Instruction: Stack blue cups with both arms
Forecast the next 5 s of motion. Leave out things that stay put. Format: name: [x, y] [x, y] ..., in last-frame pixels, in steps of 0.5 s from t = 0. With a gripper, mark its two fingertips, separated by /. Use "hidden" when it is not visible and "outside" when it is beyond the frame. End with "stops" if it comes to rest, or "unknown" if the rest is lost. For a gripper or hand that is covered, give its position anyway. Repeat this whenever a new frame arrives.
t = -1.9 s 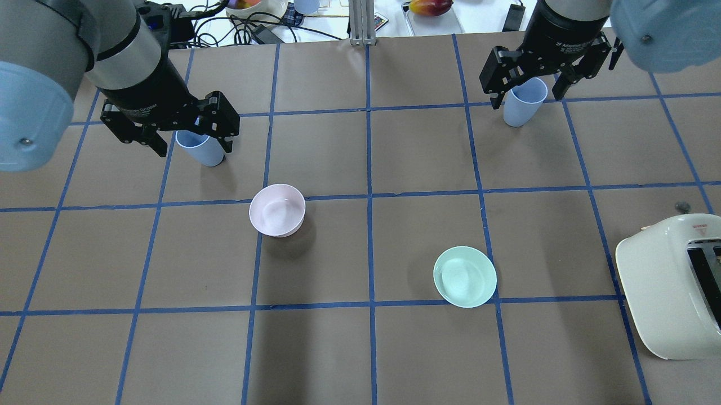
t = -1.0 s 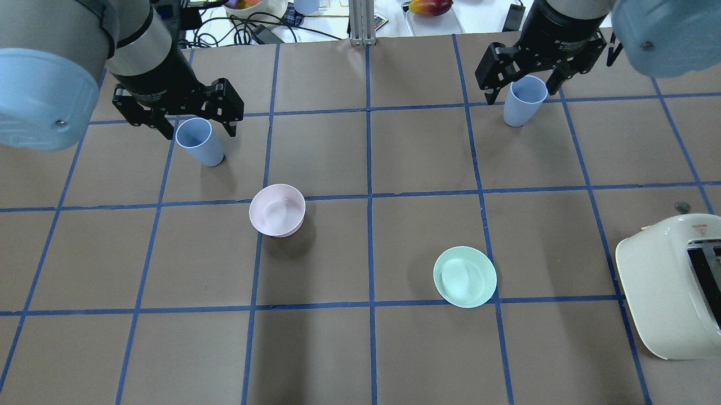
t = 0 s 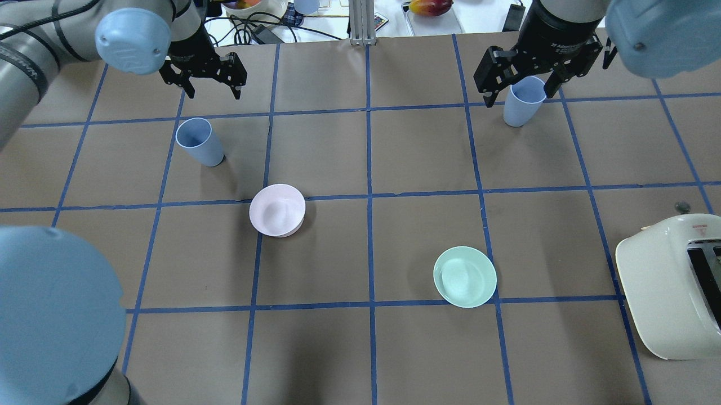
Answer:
blue cup: [201, 142] [201, 142] [201, 143] [203, 143] [232, 126] [315, 125] [357, 140] [364, 143] [368, 140] stops
robot's left gripper: [194, 97]/[236, 97] [198, 135]/[237, 137] [204, 145]/[234, 147] [216, 140]/[218, 140] [242, 123]/[244, 123] [333, 121]/[335, 122] [373, 145]/[375, 145] [377, 146]/[379, 146] [367, 139]/[390, 144] [338, 120]/[383, 129] [292, 117]/[346, 126]

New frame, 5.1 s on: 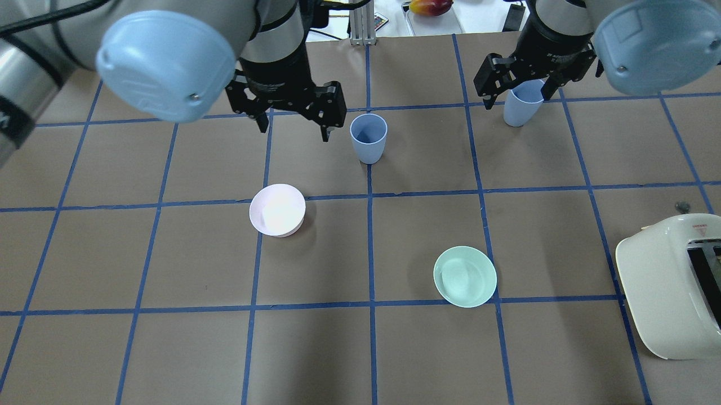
blue cup: [525, 100] [525, 100] [525, 100] [525, 100] [525, 100] [525, 100] [525, 100] [527, 101] [514, 92] [452, 89] [382, 106]
robot's left gripper: [269, 129]/[325, 137] [235, 171]/[292, 175] [198, 143]/[255, 143] [184, 145]/[241, 146] stops
robot's right gripper: [488, 105]/[541, 97] [491, 70]/[544, 63] [519, 42]/[568, 37] [547, 46]/[590, 43] [539, 70]/[579, 68] [533, 84]/[572, 82] [532, 97]/[560, 96] [542, 98]/[545, 98] [539, 87]/[541, 87] [470, 85]/[473, 84] [400, 104]/[403, 105]

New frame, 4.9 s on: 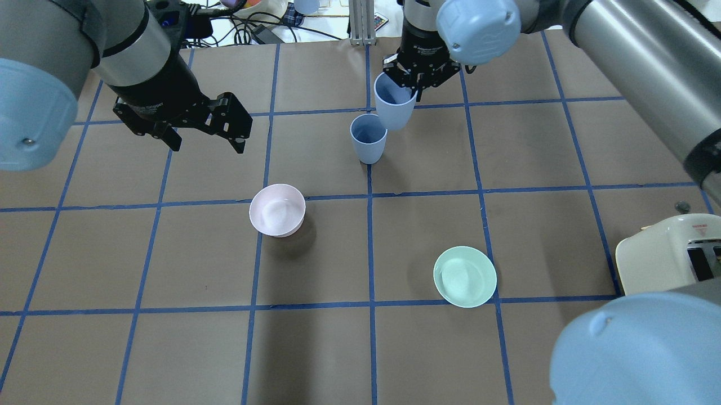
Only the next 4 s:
blue cup: [394, 101] [366, 112] [360, 113] [364, 111] [367, 112] [368, 122] stops
robot's right gripper: [415, 98]/[417, 98] [384, 115]/[386, 115] [380, 109]/[382, 109] [383, 110]/[385, 110] [386, 110]/[389, 110] [380, 107]/[397, 109] [417, 82]/[463, 82] [503, 85]/[558, 74] [508, 94]/[565, 83]

